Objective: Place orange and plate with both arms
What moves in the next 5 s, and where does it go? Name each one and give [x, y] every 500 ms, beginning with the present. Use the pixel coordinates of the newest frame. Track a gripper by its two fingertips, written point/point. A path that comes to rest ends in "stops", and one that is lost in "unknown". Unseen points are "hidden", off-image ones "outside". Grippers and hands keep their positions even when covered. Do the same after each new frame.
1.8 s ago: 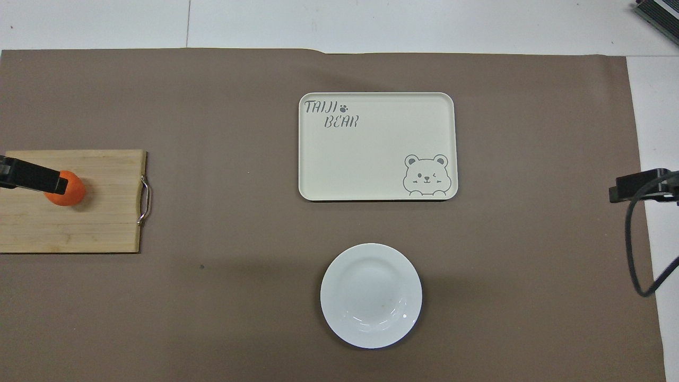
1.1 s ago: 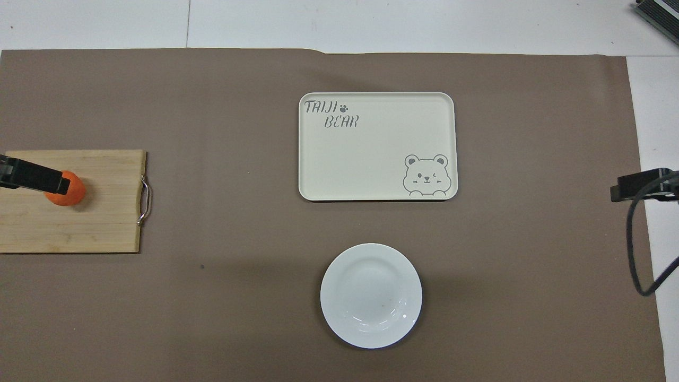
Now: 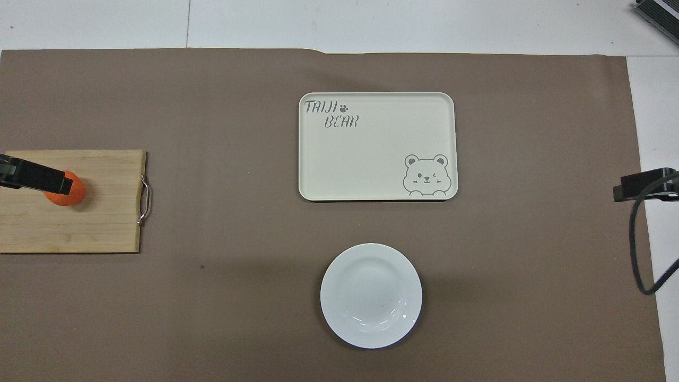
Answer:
orange: [65, 189] [65, 189] [65, 189] [65, 189] [65, 189] [65, 189] [65, 189] [63, 190] [57, 195] [56, 200] [58, 205]
robot's left gripper: [63, 185]/[2, 175] [63, 184]/[2, 174] [64, 182]/[2, 172] [71, 179]/[13, 171] [70, 170]/[16, 166] [56, 160]/[7, 162] [54, 167]/[11, 174] [65, 169]/[26, 182] [64, 176]/[27, 193] [69, 179]/[33, 197] [70, 194]/[41, 206]
robot's right gripper: [678, 195]/[616, 192] outside/[626, 191] outside/[625, 191] outside/[626, 191] outside/[630, 192] outside/[632, 192] outside/[630, 192] outside/[627, 192] outside/[630, 193] outside/[627, 202] outside/[632, 200]

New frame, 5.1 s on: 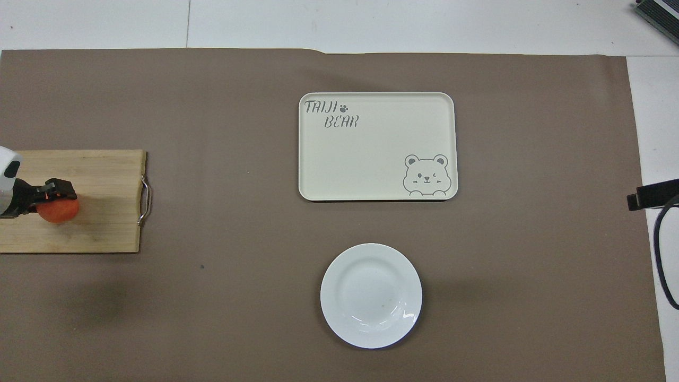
orange: [58, 206] [67, 207] [166, 204] [238, 211] hidden hidden hidden [368, 293] stops
robot's left gripper: [70, 196]/[40, 208] [93, 195]/[60, 202] [192, 190]/[160, 187] [289, 222]/[257, 215] [355, 274]/[323, 264] [383, 291]/[353, 280] [393, 290]/[354, 282] [371, 277]/[329, 271] [291, 229]/[250, 223] [197, 189]/[154, 181] [122, 165]/[72, 158]
robot's right gripper: outside/[631, 200] outside/[628, 199] outside/[627, 199] outside/[623, 198] outside/[623, 198] outside/[623, 198] outside/[623, 198] [674, 198]/[615, 201] [602, 213]/[556, 214] [525, 236]/[490, 241] [470, 254]/[442, 257]

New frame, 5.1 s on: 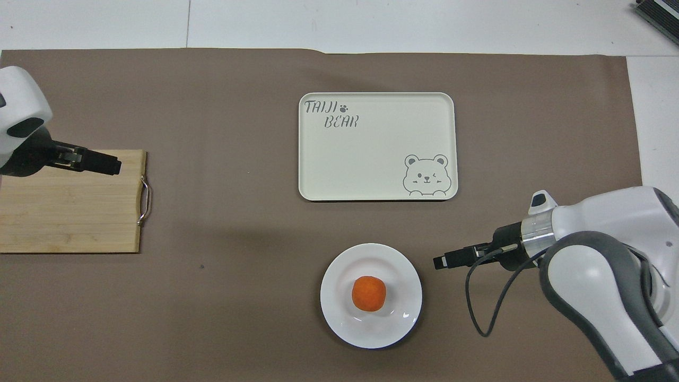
orange: [368, 293] [368, 293] [368, 293] [368, 293] [368, 293] [364, 294] [363, 301] [358, 296] [353, 287] [357, 242] [369, 185]
white round plate: [371, 295] [371, 295] [371, 295] [371, 295] [371, 295] [368, 296] [366, 297] [362, 292] [359, 285] [365, 243] [388, 193]
robot's left gripper: [117, 166]/[66, 157] [98, 176]/[42, 162] [82, 179]/[24, 165] [83, 189]/[25, 176] [68, 190]/[10, 178] [69, 190]/[11, 178] [71, 190]/[14, 178] [72, 190]/[14, 178] [72, 190]/[15, 178] [73, 189]/[14, 178] [72, 180]/[13, 170]
robot's right gripper: [466, 256]/[438, 260] [447, 270]/[425, 276] [431, 284]/[413, 289] [414, 289]/[395, 293] [413, 291]/[393, 295] [403, 294]/[396, 296] [400, 295]/[398, 295] [398, 292]/[396, 292] [393, 277]/[392, 277] [399, 247]/[397, 247] [428, 200]/[427, 199]

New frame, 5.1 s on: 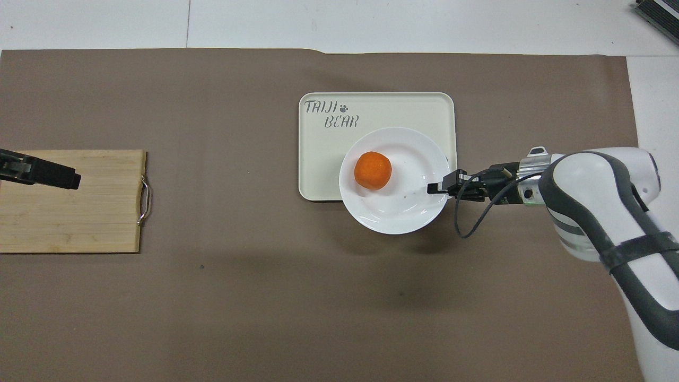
orange: [372, 171] [365, 134] [354, 127] [348, 126] [349, 131] stops
white round plate: [395, 180] [387, 143] [376, 133] [370, 133] [369, 140] stops
robot's right gripper: [429, 190]/[428, 189] [419, 154]/[418, 153] [404, 144]/[403, 143] [401, 144]/[400, 143] [400, 150]/[399, 149] [400, 154]/[398, 152] [424, 152]/[406, 142] [457, 147]/[431, 140] [502, 142]/[465, 142] [558, 167]/[517, 164] [614, 173]/[567, 169]

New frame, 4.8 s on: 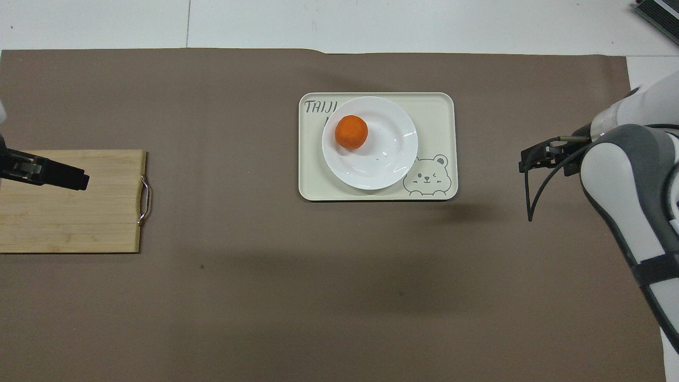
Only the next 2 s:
robot's right gripper: [591, 173]/[547, 169] [651, 171]/[597, 168] outside/[628, 180] outside/[623, 185] outside/[623, 198]

